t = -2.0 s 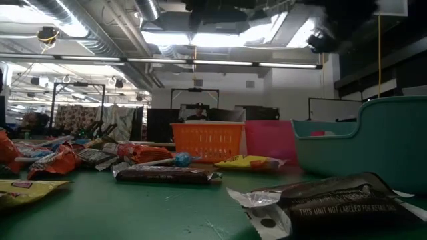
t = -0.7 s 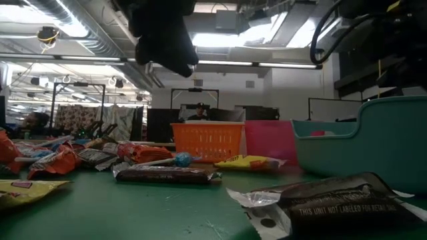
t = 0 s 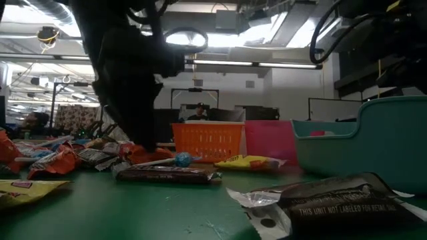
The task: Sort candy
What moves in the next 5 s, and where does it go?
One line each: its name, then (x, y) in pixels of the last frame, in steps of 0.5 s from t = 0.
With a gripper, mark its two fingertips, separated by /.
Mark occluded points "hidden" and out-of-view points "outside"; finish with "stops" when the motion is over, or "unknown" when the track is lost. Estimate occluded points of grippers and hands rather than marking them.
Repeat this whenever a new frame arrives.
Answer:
orange candy packet: (151, 155) (149, 155) (156, 135) (179, 96) (213, 61) (223, 49) (225, 44) (224, 45) (221, 55) (210, 83) hidden
red and white wrapped lollipop: (124, 151) (119, 152) (120, 138) (143, 107) (180, 81) (193, 72) (197, 68) (209, 96) (181, 153) stops
small blue lollipop: (179, 160) (179, 160) (179, 160) (179, 160) (179, 160) (179, 160) (179, 160) (175, 160) (160, 159) stops
yellow candy packet: (250, 163) (250, 163) (250, 163) (250, 163) (250, 163) (250, 163) (250, 163) (252, 163) (263, 163) stops
robot's left gripper: (146, 150)/(152, 151) (141, 164)/(146, 167) (148, 147)/(151, 147) (171, 97)/(174, 94) (212, 64)/(215, 58) (225, 51)/(229, 44) (228, 48)/(231, 40) (225, 51)/(231, 40) (195, 74)/(200, 58) (157, 102)/(159, 93) (128, 115)/(123, 118)
robot's right gripper: outside outside outside/(426, 84) (376, 52)/(358, 65) (288, 14)/(270, 23) (256, 41)/(238, 43) (248, 42)/(239, 43) (244, 43)/(244, 43) (236, 55)/(236, 54) (224, 84)/(224, 84) (226, 86)/(222, 83)

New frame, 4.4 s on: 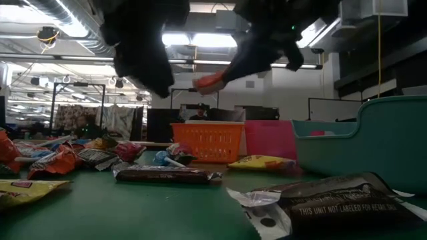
red wrapped lollipop: (131, 151) (131, 151) (131, 151) (132, 149) (169, 119) (218, 80) (270, 45) (316, 35) hidden hidden hidden
robot's left gripper: (165, 96)/(169, 86) (126, 116)/(122, 117) (132, 131)/(123, 135) (134, 151)/(125, 156) (135, 152)/(132, 154) (141, 128)/(139, 127) (281, 31)/(284, 25) (318, 44)/(324, 33) (313, 64)/(328, 40) (289, 77)/(300, 65) (253, 129)/(258, 129)
robot's right gripper: (225, 79)/(224, 78) (225, 85)/(222, 83) (228, 88)/(223, 84) (232, 77)/(227, 74) (284, 54)/(274, 52) (322, 39)/(311, 41) (321, 39)/(310, 42) (316, 34)/(305, 37) stops

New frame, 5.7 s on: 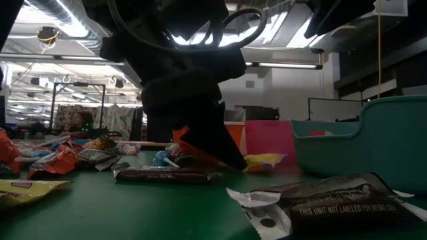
yellow candy packet: (254, 162) (249, 140) (251, 53) (226, 73) (213, 88) hidden hidden hidden hidden hidden hidden
robot's left gripper: (238, 168)/(239, 171) (248, 134)/(248, 134) (244, 51)/(244, 51) (220, 73)/(220, 73) (210, 85)/(211, 85) (208, 85)/(211, 85) (184, 68)/(187, 66) (145, 95)/(147, 94) (137, 125)/(139, 124) (128, 151)/(130, 152) (130, 153)/(130, 153)

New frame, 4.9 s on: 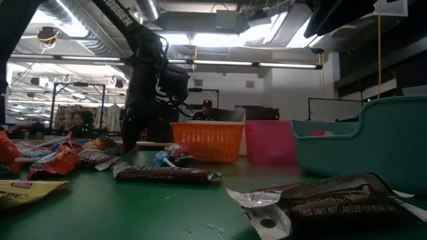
purple candy packet: (128, 149) (127, 138) (145, 103) (203, 27) (230, 6) (236, 3) (237, 3) (240, 5) (271, 55) (275, 80) (272, 151)
robot's left gripper: (129, 153)/(130, 153) (132, 143)/(132, 143) (148, 105)/(148, 105) (226, 31)/(226, 31) outside outside outside outside (228, 24)/(230, 19) (199, 60)/(202, 56) (143, 93)/(147, 91)
robot's right gripper: (317, 35)/(305, 37) (317, 35)/(305, 37) (292, 5)/(283, 9) outside outside outside outside outside (274, 51)/(274, 50) (276, 52)/(275, 51) (278, 53)/(273, 50)

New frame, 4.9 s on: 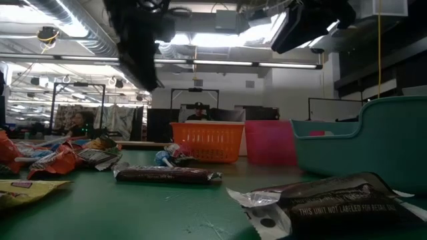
blue candy packet: (80, 143) (80, 143) (80, 143) (103, 133) (152, 99) (191, 54) (230, 10) (232, 9) (235, 8) (247, 25) (270, 62)
robot's left gripper: (151, 91)/(154, 88) (114, 119)/(116, 119) (92, 147)/(93, 151) (106, 143)/(106, 143) (184, 85)/(184, 85) (230, 15)/(230, 15) outside outside outside (232, 4)/outside (229, 12)/(232, 6)
robot's right gripper: (278, 53)/(273, 50) (278, 53)/(273, 50) (278, 52)/(273, 50) (278, 52)/(273, 50) (268, 41)/(265, 40) (244, 3)/(246, 8) outside outside outside (245, 17)/(245, 17) (274, 56)/(273, 56)

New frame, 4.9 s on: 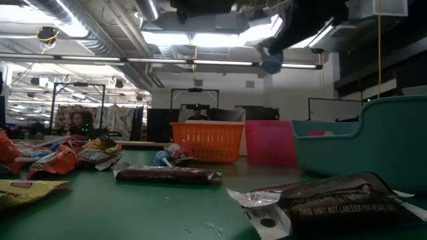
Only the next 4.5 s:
blue candy packet: (270, 60) (270, 69) (268, 143) stops
orange wrapped lollipop: (100, 145) (100, 145) (100, 145) (103, 146) (108, 145) (171, 81) (261, 27) (333, 58) (343, 120) hidden
robot's left gripper: (231, 8)/(233, 2) (202, 53)/(205, 45) (126, 109)/(122, 106) (98, 146)/(89, 148) (101, 153)/(96, 155) (171, 100)/(171, 96) (258, 20)/(261, 8) (351, 33)/(361, 22) (329, 82)/(350, 68) (268, 60)/(282, 39)
robot's right gripper: (271, 53)/(270, 53) (275, 56)/(272, 56) (276, 56)/(271, 55) (276, 56)/(271, 55) (276, 56)/(271, 55) (275, 55)/(271, 55) (267, 31)/(265, 31) outside/(259, 3) (261, 1)/(260, 4) outside/(263, 1)

